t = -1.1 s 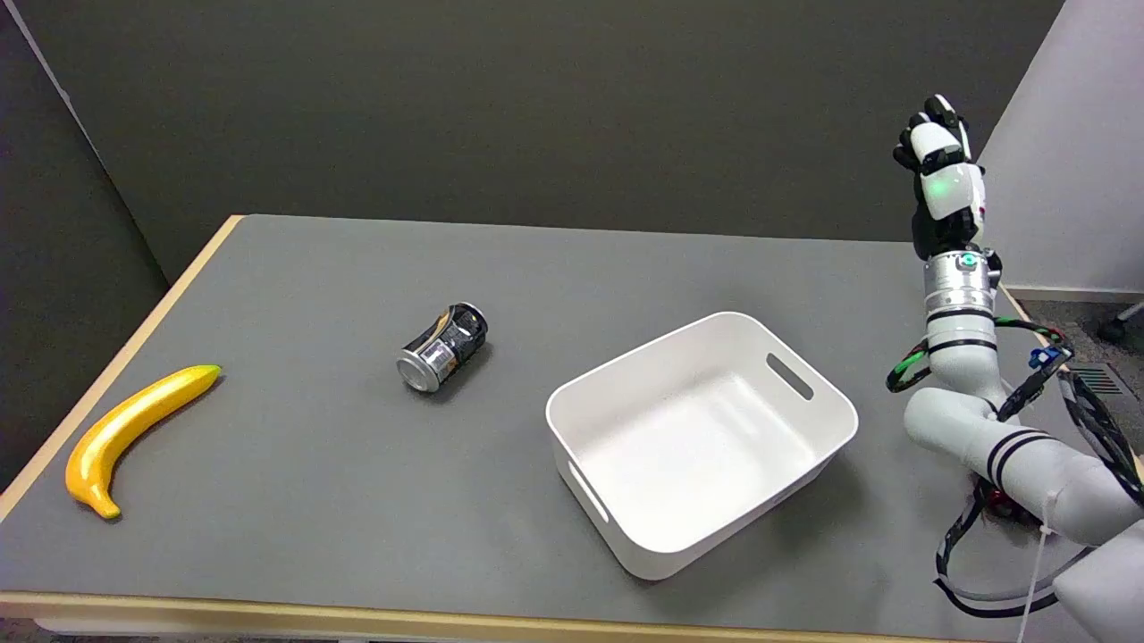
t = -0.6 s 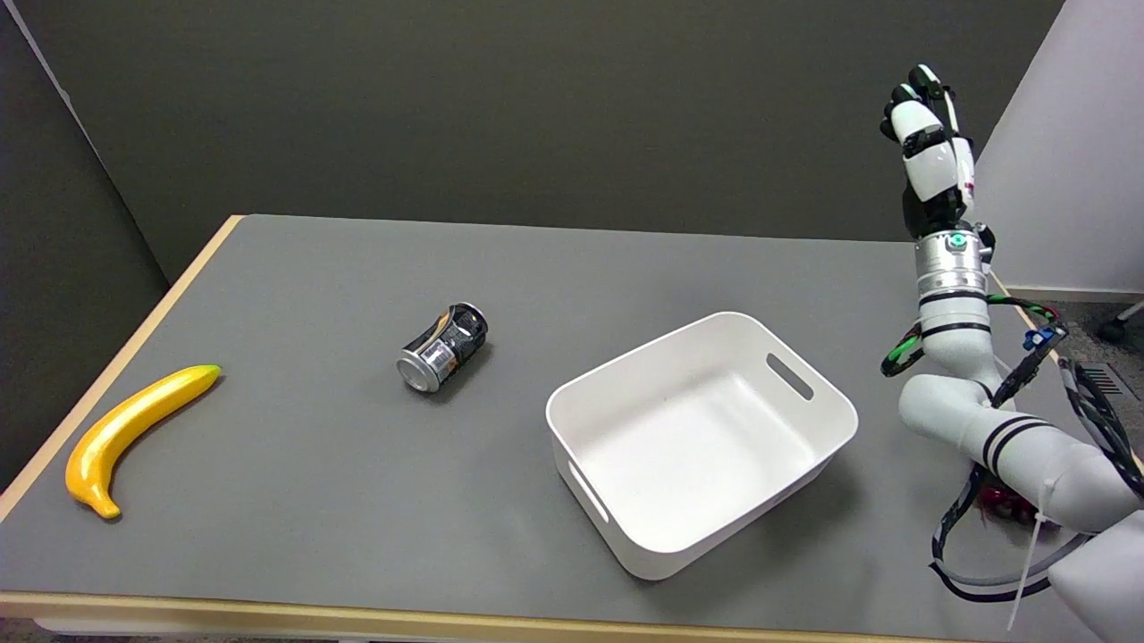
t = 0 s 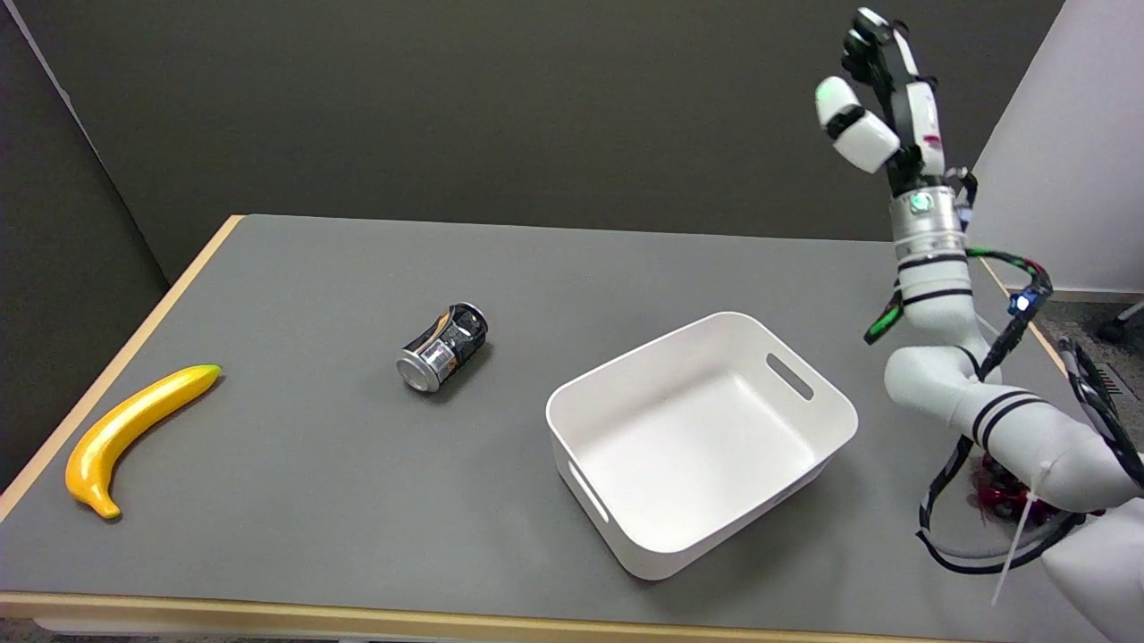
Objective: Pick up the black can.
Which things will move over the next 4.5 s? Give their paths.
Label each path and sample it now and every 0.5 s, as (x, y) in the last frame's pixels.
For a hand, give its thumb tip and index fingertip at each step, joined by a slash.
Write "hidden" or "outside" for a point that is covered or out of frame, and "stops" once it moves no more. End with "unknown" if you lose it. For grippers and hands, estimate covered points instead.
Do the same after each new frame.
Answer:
white five-fingered robot hand: (828, 82)/(860, 12) (685, 58)/(719, 0) (526, 102)/(506, 0) (473, 182)/(417, 62) (486, 263)/(425, 164) (489, 322)/(426, 235) (473, 356)/(412, 272) (458, 377)/(401, 290) (458, 386)/(402, 301) (456, 388)/(411, 325)

